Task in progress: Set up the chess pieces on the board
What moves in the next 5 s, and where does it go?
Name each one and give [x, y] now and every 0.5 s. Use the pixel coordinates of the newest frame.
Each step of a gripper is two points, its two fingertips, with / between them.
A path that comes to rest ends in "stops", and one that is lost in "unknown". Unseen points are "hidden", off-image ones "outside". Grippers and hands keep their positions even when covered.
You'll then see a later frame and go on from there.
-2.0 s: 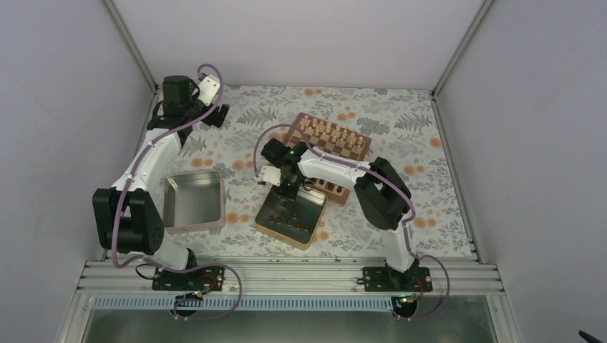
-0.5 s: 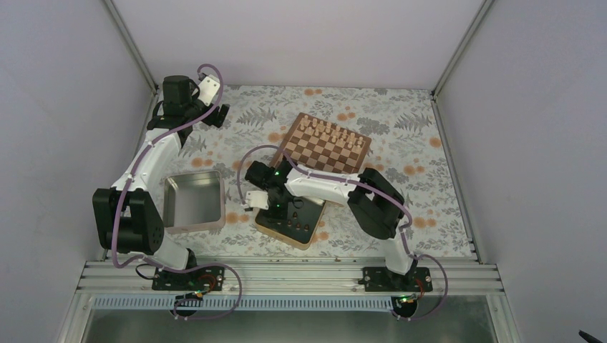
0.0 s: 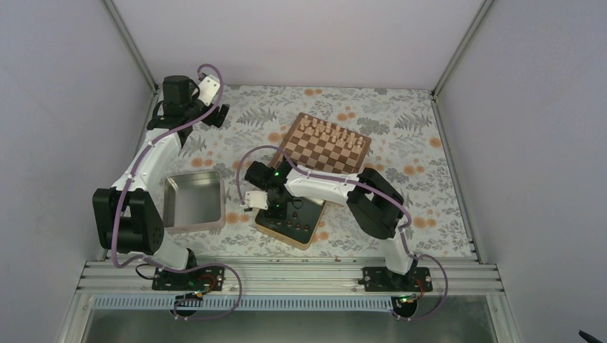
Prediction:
robot's right gripper: [271, 219]/[271, 216] [271, 214]/[271, 212] [277, 182]/[277, 181] [293, 145]/[293, 144] [292, 155]/[293, 153] [293, 158]/[294, 156] stops

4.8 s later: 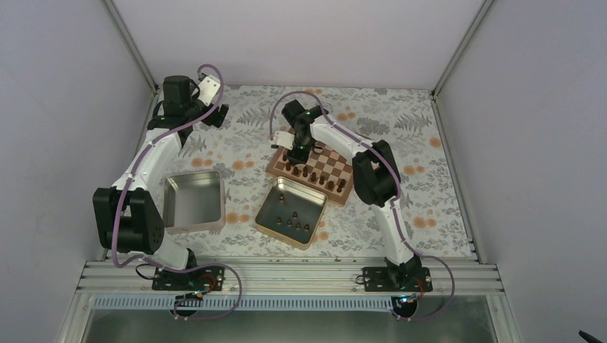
robot's right gripper: [293, 163]/[295, 159] [293, 160]/[294, 156] [292, 158]/[295, 152] [285, 177]/[286, 169] [285, 221]/[285, 212] [278, 221]/[278, 212] [279, 222]/[279, 216] [279, 214]/[279, 212] [295, 154]/[296, 152] [305, 157]/[306, 155] [303, 163]/[304, 161]

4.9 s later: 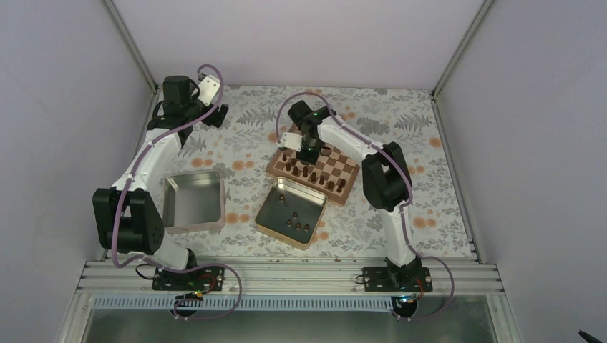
robot's right gripper: [304, 162]/[304, 160] [302, 164]/[302, 162] [301, 163]/[301, 161] [300, 166]/[301, 161] [300, 159]/[301, 153] [285, 186]/[285, 176] [293, 213]/[293, 203] [294, 215]/[294, 206] [294, 216]/[295, 211] [295, 211]/[295, 209] [302, 161]/[303, 160]

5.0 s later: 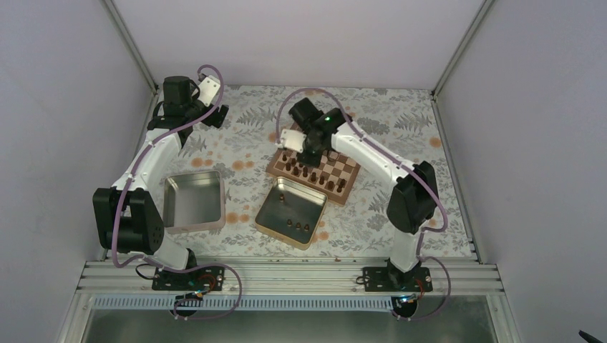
robot's right gripper: [304, 158]/[305, 157] [312, 159]/[312, 157] [311, 165]/[311, 164] [310, 166]/[310, 165] [310, 167]/[311, 164] [311, 167]/[312, 163] [312, 160]/[314, 154] [304, 179]/[306, 169] [298, 223]/[297, 212] [289, 226]/[288, 215] [289, 226]/[288, 220]

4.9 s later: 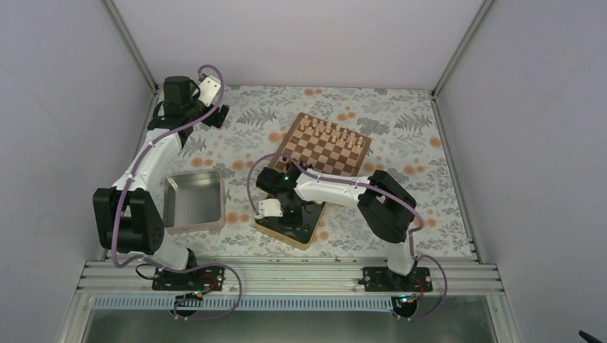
robot's right gripper: [288, 227]/[288, 218] [290, 220]/[290, 218] [318, 160]/[319, 158] [321, 173]/[322, 171] [318, 172]/[318, 171] [316, 171]/[317, 169] [317, 171]/[319, 165] [295, 179]/[297, 168] [294, 228]/[294, 215] [295, 228]/[296, 217] [298, 228]/[299, 221]

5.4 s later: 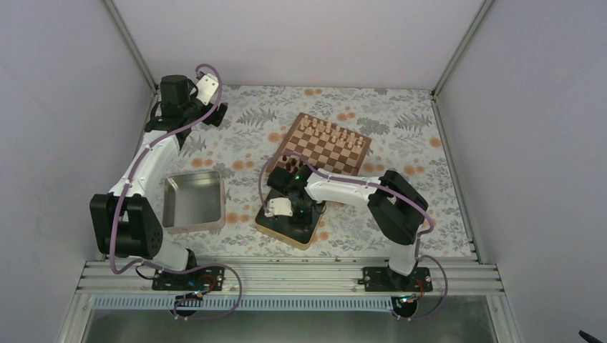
robot's right gripper: [298, 224]/[298, 221] [315, 165]/[316, 162] [332, 168]/[333, 165] [326, 173]/[327, 171] [326, 175]/[327, 171] [327, 174]/[329, 168] [307, 184]/[308, 175] [305, 219]/[307, 207] [306, 231]/[307, 219] [307, 230]/[307, 225] [301, 207]/[302, 205]

